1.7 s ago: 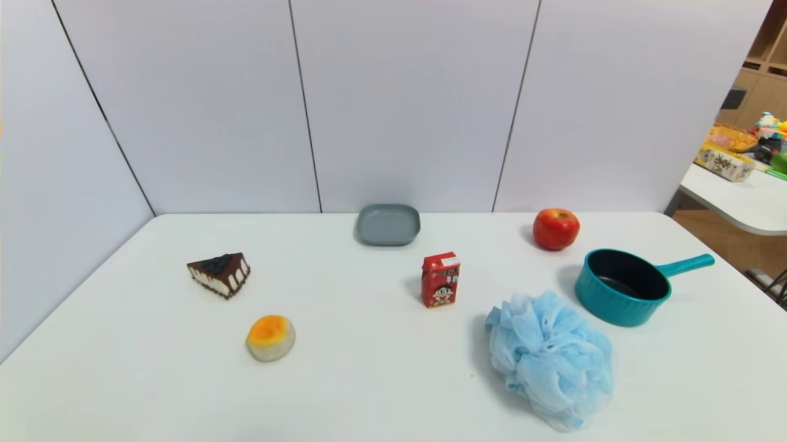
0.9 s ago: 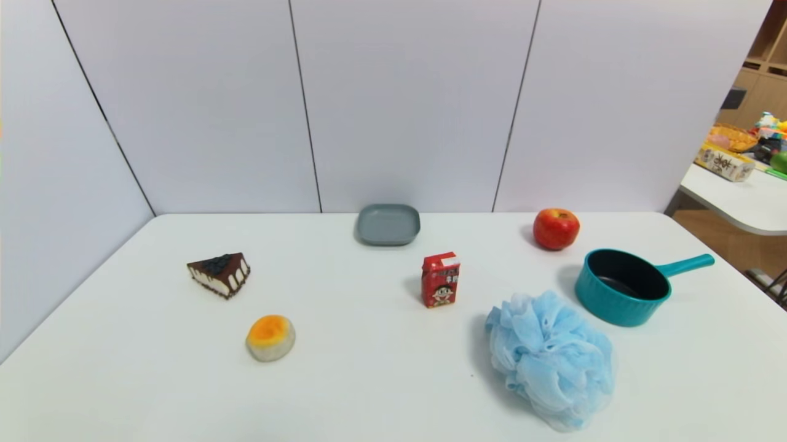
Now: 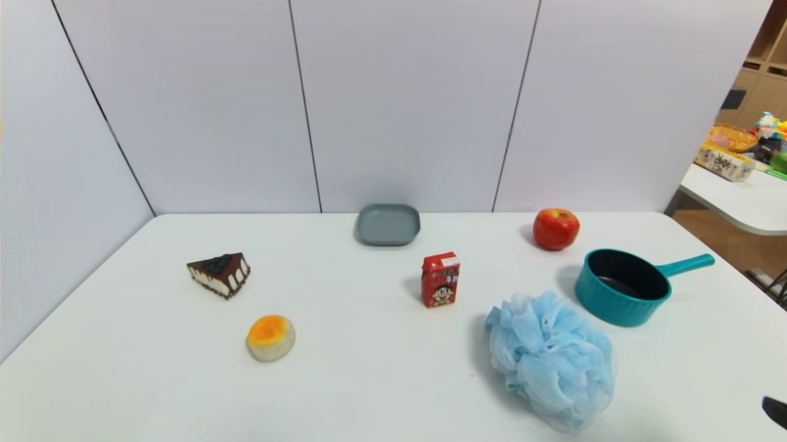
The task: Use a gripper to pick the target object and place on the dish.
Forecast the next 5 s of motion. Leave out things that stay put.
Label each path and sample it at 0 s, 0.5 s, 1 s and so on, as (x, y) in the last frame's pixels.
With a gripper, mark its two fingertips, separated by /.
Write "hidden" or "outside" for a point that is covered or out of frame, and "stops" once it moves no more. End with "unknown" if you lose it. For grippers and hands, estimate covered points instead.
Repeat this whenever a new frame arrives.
light blue mesh bath sponge: (551, 360) (551, 360) (551, 360) (553, 362) (554, 365) (552, 361) (548, 347) (542, 327) (510, 235) (468, 169) (419, 166)
robot's right gripper: (761, 396)/outside (604, 275)/(651, 245) (538, 315)/(590, 293) (522, 348)/(574, 322) (522, 377)/(574, 349) (530, 378)/(567, 357) (538, 372)/(558, 360) (526, 334)/(545, 323) (497, 232)/(515, 223) (459, 172)/(476, 164) (401, 166)/(417, 158)

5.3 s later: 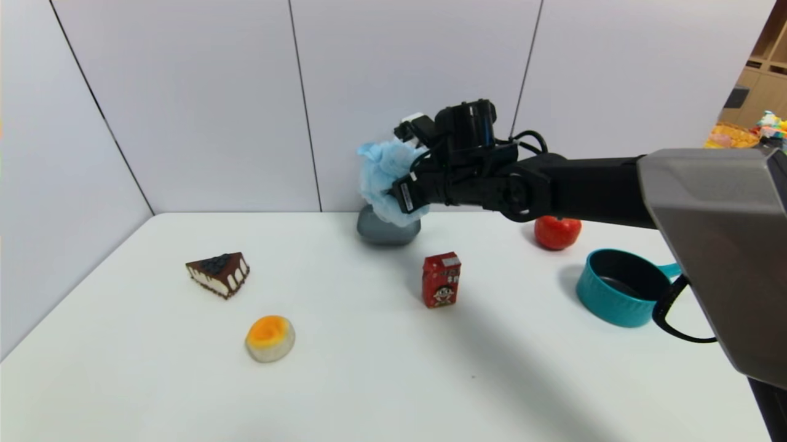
light blue mesh bath sponge: (393, 182) (389, 189) (385, 196) (381, 203) stops
robot's right gripper: (387, 190)/(402, 182) (382, 204)/(396, 196) (378, 208)/(398, 194) (374, 205)/(405, 185) (379, 193)/(414, 171) (408, 165)/(451, 142) (515, 136)/(569, 113) (675, 140)/(750, 126) outside outside outside

